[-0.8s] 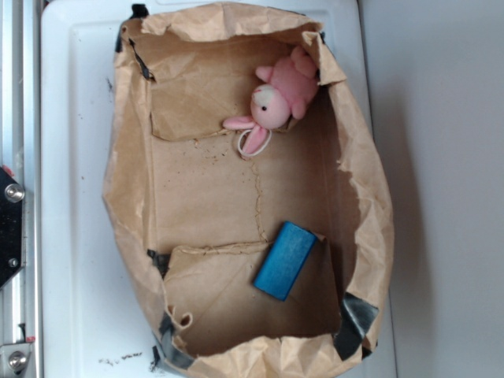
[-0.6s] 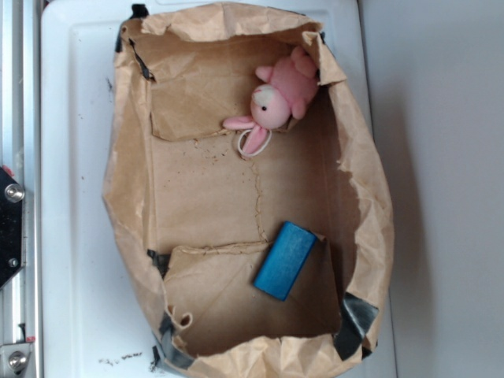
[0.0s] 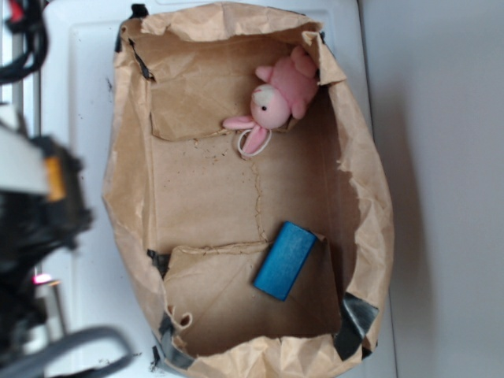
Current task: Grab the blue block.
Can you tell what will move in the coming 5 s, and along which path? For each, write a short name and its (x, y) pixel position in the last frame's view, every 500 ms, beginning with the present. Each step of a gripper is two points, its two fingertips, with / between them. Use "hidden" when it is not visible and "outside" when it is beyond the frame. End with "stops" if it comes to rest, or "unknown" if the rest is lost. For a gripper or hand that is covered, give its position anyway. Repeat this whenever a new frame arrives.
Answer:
robot's right gripper: (55, 165)/(66, 294) (175, 170)/(234, 264) (222, 191)/(283, 260) (246, 178)/(301, 240) (255, 166)/(309, 224) (256, 166)/(310, 224) (291, 175)/(345, 225) (307, 189)/(361, 238) (300, 201)/(352, 255) (304, 222)/(358, 278) (303, 241)/(357, 295)

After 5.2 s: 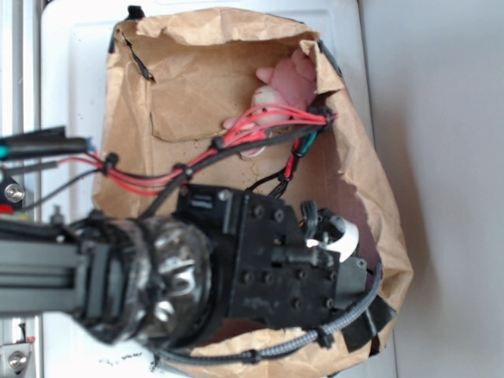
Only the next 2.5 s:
robot's right gripper: (301, 240)/(354, 293) (297, 236)/(344, 289) (303, 237)/(339, 280) (281, 221)/(309, 270) (264, 188)/(277, 253) (243, 154)/(246, 229)

